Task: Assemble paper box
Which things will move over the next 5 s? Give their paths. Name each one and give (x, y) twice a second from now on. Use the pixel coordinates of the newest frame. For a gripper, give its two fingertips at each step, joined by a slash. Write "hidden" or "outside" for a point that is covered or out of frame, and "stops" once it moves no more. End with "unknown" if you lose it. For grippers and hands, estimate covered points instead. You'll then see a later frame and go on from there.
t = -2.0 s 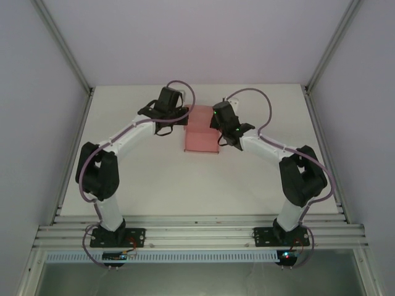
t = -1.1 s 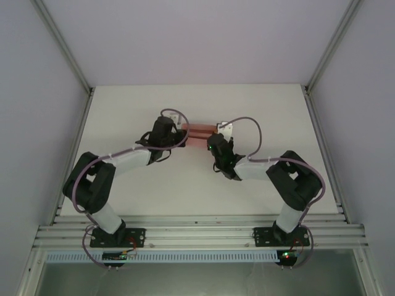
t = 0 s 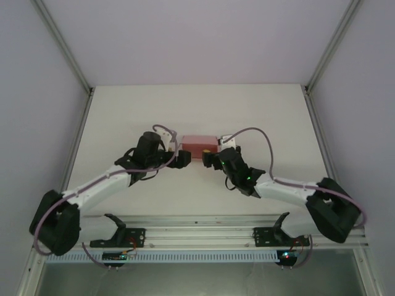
pink paper box: (200, 148) (200, 148) (202, 151) (200, 152) (196, 150) (196, 149) (203, 143) (211, 148) (211, 149) (214, 149) (211, 153)
robot's left gripper: (171, 147)/(190, 152) (163, 124)/(183, 123) (177, 141)/(191, 138) (185, 145)/(189, 144) (182, 145)/(182, 145) (181, 145)/(182, 144) (174, 123)/(186, 126) (193, 134)/(203, 154) (194, 138)/(201, 160) (197, 143)/(201, 155) (198, 148)/(200, 157)
robot's right gripper: (206, 149)/(226, 145) (211, 125)/(232, 123) (210, 144)/(226, 143) (211, 146)/(227, 148) (210, 140)/(225, 146) (203, 142)/(208, 146) (211, 136)/(216, 142) (221, 139)/(224, 147) (223, 140)/(226, 149) (221, 140)/(224, 150) (231, 128)/(240, 145)

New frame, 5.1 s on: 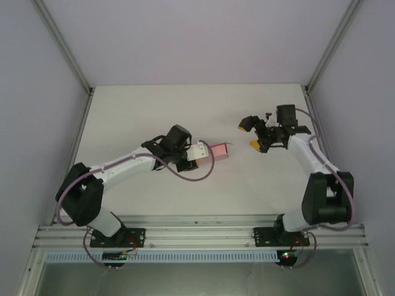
pink paper box: (210, 154) (204, 159) (203, 162) (204, 161) (205, 160) (204, 160) (203, 161) (202, 161) (201, 160) stops
robot's left gripper: (195, 152)/(197, 161) (188, 159)/(189, 167) (188, 160)/(190, 168) (189, 159)/(190, 167) (190, 158)/(192, 166) (189, 158)/(191, 166) (188, 149)/(194, 167) (169, 136)/(186, 151) (174, 150)/(184, 157) (180, 153)/(183, 155) (180, 153)/(180, 153)
robot's right gripper: (239, 125)/(250, 140) (230, 137)/(243, 130) (216, 147)/(222, 141) (221, 147)/(221, 147) (220, 148)/(221, 148) (220, 149)/(220, 149) (218, 147)/(218, 147) (218, 147)/(218, 147) (217, 148)/(217, 148) stops

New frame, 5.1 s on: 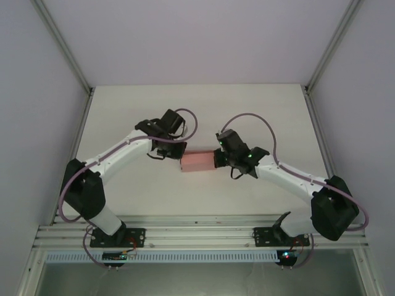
pink paper box: (198, 161) (198, 161) (198, 161) (201, 161) (204, 160) (205, 160) (205, 160) (205, 158) (206, 155) stops
robot's left gripper: (180, 153)/(180, 153) (180, 154)/(180, 154) (181, 153)/(181, 153) (182, 155)/(183, 155) (186, 155)/(187, 155) (183, 158)/(192, 160) (176, 148)/(190, 147) (188, 154)/(189, 154) (185, 152)/(192, 150) (163, 123)/(183, 121) (122, 138)/(143, 131)
robot's right gripper: (216, 152)/(216, 152) (216, 154)/(216, 154) (215, 151)/(215, 151) (210, 157)/(217, 155) (212, 149)/(229, 148) (219, 151)/(229, 153) (219, 151)/(229, 153) (221, 151)/(225, 152) (221, 146)/(225, 148) (214, 128)/(231, 125) (198, 153)/(203, 133)

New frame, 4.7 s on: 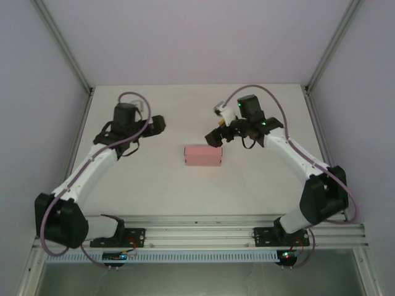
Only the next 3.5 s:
pink paper box: (203, 155) (203, 155) (203, 152) (205, 133) (206, 143) (206, 146) stops
robot's left gripper: (140, 124)/(161, 119) (120, 142)/(142, 135) (121, 143)/(142, 136) (120, 143)/(141, 136) (120, 143)/(142, 136) (118, 141)/(140, 135) (111, 149)/(133, 147) (106, 142)/(127, 139)
robot's right gripper: (205, 135)/(218, 122) (199, 159)/(202, 140) (203, 157)/(203, 149) (203, 135)/(203, 127) (206, 148)/(205, 133) (209, 152)/(218, 131) (259, 151)/(281, 150) (259, 139)/(279, 138)

